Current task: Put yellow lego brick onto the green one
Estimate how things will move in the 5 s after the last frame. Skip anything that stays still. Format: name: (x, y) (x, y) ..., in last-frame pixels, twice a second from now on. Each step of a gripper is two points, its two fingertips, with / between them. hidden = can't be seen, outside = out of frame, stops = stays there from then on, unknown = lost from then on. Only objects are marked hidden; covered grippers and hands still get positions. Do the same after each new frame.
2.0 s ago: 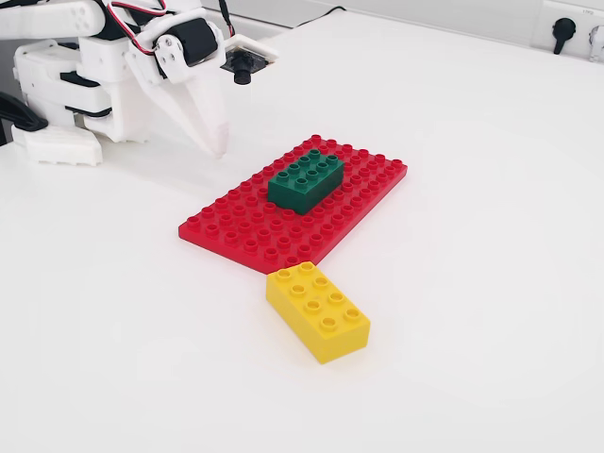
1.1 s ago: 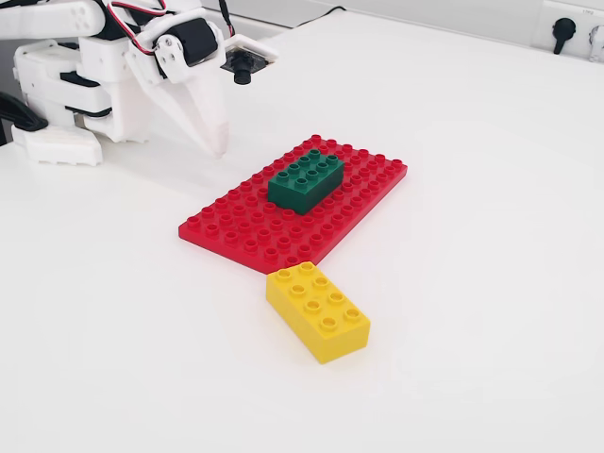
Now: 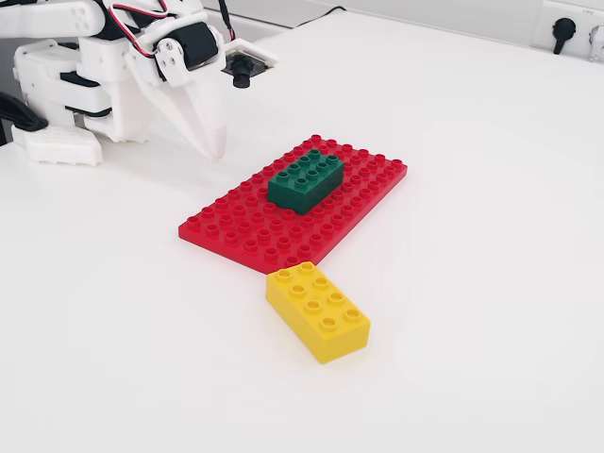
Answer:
white robot gripper: (213, 161)/(219, 158) (213, 161)/(219, 158) (217, 92)/(245, 61) (211, 81)/(273, 43) (246, 179)/(322, 162) (282, 215)/(349, 204) (277, 282)/(341, 269) (290, 290)/(350, 275) (289, 293)/(359, 271) (268, 309)/(341, 286) (269, 310)/(340, 287)

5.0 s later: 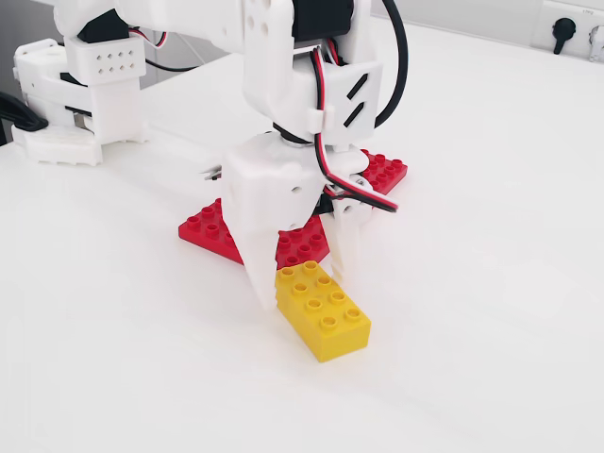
yellow lego brick: (320, 310) (319, 310) (313, 312) (314, 300) (334, 257) (328, 176) (309, 99) (279, 97) (285, 107) (294, 132) (308, 134)
white robot gripper: (269, 310)/(340, 287) (266, 310)/(338, 289) (262, 319)/(336, 286) (273, 303)/(339, 278) (294, 259)/(370, 245) (303, 175)/(371, 184) (290, 96)/(350, 110) (269, 90)/(320, 106) (277, 101)/(327, 115) (287, 125)/(336, 140) (298, 127)/(348, 140)

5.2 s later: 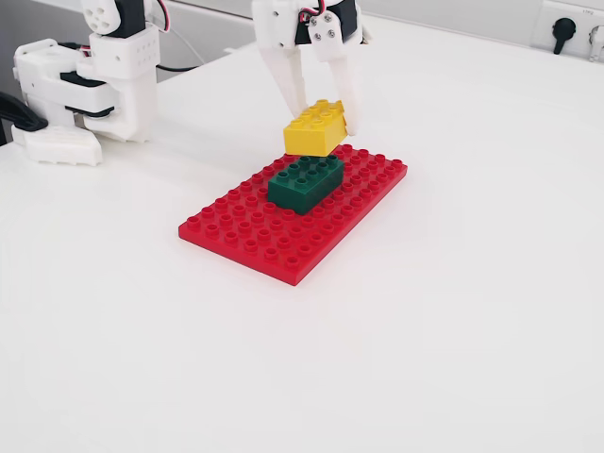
yellow lego brick: (315, 128) (313, 130) (312, 134) (308, 140) (301, 150) (299, 155) (299, 155) (298, 155) (305, 155) stops
white robot gripper: (303, 122)/(353, 134) (301, 125)/(351, 138) (300, 128)/(349, 141) (298, 133)/(346, 146) (292, 142)/(340, 157) (290, 146)/(337, 162) (288, 146)/(336, 162) (284, 145)/(335, 162) (297, 116)/(349, 115) (299, 26)/(319, 22) (266, 56)/(277, 51)

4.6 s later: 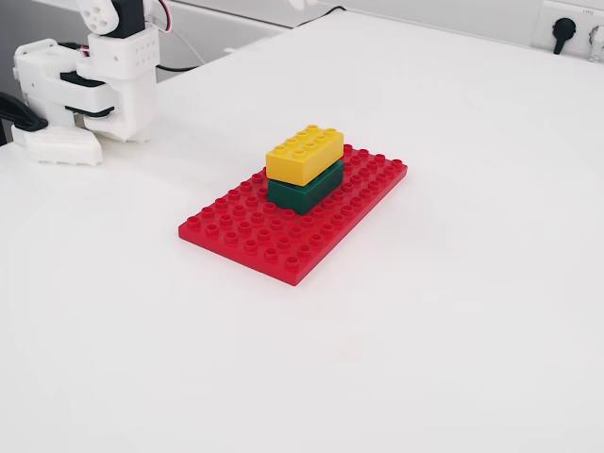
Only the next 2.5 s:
white robot gripper: (299, 8)/(313, 3) (258, 68)/(268, 63) (216, 127)/(223, 123) (207, 153)/(213, 149) (206, 164)/(211, 160) (206, 164)/(211, 160)

